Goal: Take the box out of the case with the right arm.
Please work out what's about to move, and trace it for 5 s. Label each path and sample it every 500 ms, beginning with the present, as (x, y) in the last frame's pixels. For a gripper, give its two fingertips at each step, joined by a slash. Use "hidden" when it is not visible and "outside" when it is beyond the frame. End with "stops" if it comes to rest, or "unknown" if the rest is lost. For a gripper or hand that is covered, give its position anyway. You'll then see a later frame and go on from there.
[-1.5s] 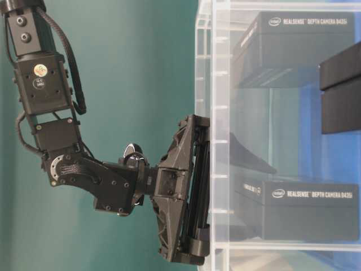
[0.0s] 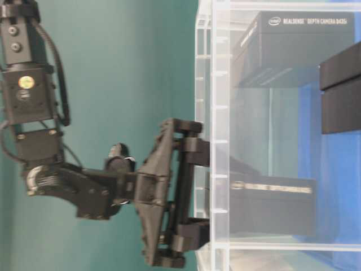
black RealSense camera box: (261, 204) (182, 206) (104, 207) (103, 207) (103, 207) (102, 207) (102, 208) (102, 208) (101, 210) (85, 224) (46, 234)
robot's right gripper: (228, 229)/(237, 179) (132, 225)/(142, 175) (71, 227)/(86, 176) (71, 228)/(86, 176) (71, 228)/(86, 177) (72, 228)/(87, 177) (72, 228)/(87, 177) (72, 229)/(87, 177) (71, 230)/(87, 178) (54, 252)/(75, 191) outside/(33, 192)

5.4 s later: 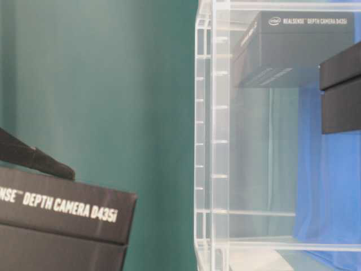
black RealSense camera box: (42, 234) (56, 237) (167, 237) (326, 250) (344, 240) (347, 240) stops
robot's right gripper: outside/(34, 178) outside/(53, 180) outside/(143, 180) outside/(358, 208) outside outside outside/(307, 188) (189, 261)/(204, 136) (144, 56)/outside outside outside

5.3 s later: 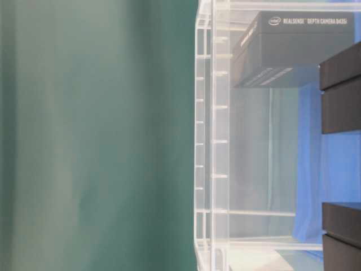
robot's right gripper: outside outside (131, 9)/outside (144, 94)/(157, 30) (153, 90)/(163, 25) (154, 90)/(164, 25) (155, 90)/(165, 25) (155, 90)/(164, 25) (158, 91)/(167, 26) (180, 94)/(185, 29) (212, 91)/(214, 27)

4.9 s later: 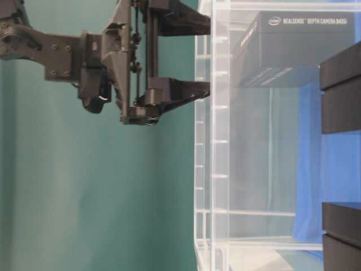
black RealSense camera box: (291, 51) (292, 53) (292, 56) (289, 58) (257, 54) (191, 49) (140, 47) (131, 45) (131, 45) stops
robot's right gripper: (206, 93)/(208, 28) (248, 91)/(252, 26) (250, 87)/(254, 38) (248, 92)/(252, 43) (222, 85)/(222, 37) (142, 77)/(142, 28) (95, 75)/(96, 24) (93, 75)/(93, 24) stops

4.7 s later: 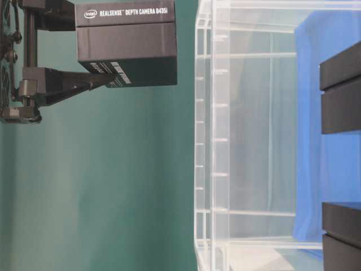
black RealSense camera box: (130, 45) (126, 43) (110, 10) (105, 1) (126, 0) hidden hidden hidden hidden (344, 1) (344, 1)
robot's right gripper: (92, 75)/(93, 24) (87, 77)/(89, 24) (62, 35)/outside outside outside outside outside outside outside outside outside

